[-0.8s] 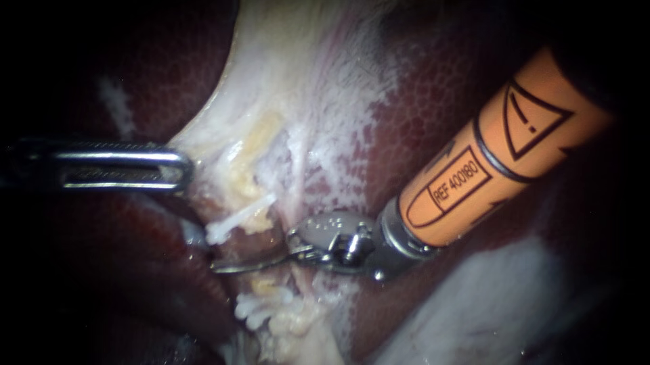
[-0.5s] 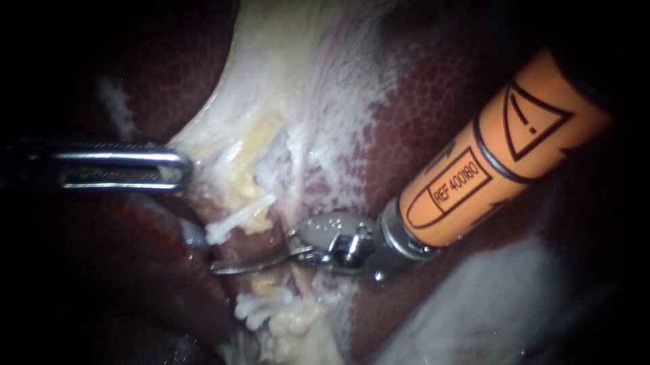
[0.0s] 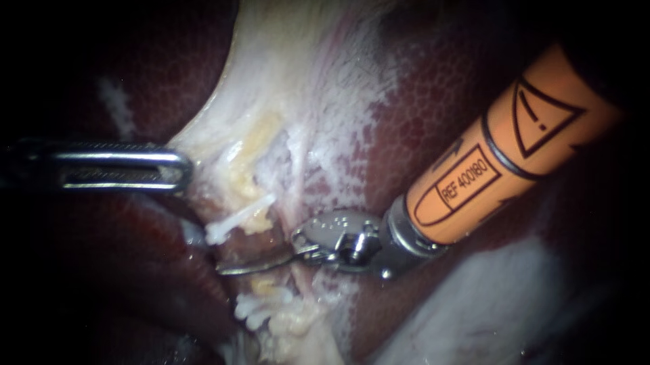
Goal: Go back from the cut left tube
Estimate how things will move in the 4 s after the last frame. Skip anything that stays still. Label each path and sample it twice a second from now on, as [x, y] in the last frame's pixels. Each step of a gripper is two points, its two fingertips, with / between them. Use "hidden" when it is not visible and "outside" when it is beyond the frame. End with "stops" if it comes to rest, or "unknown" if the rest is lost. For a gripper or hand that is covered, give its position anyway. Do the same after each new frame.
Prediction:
pale gallbladder with clipped duct: [269, 105] [269, 105] [269, 105] [269, 105] [269, 105] [269, 105] [275, 105] [288, 104] [298, 103]
left forceps gripper: [190, 165]/[187, 179] [190, 165]/[187, 179] [190, 165]/[187, 179] [190, 165]/[187, 179] [190, 165]/[187, 179] [190, 165]/[187, 179] [200, 169]/[197, 183] [234, 176]/[230, 189] [257, 180]/[253, 193]
right scissors gripper: [220, 268]/[218, 273] [224, 266]/[229, 289] [239, 259]/[251, 297] [297, 232]/[318, 278] [355, 204]/[386, 259] [386, 175]/[410, 240] stops

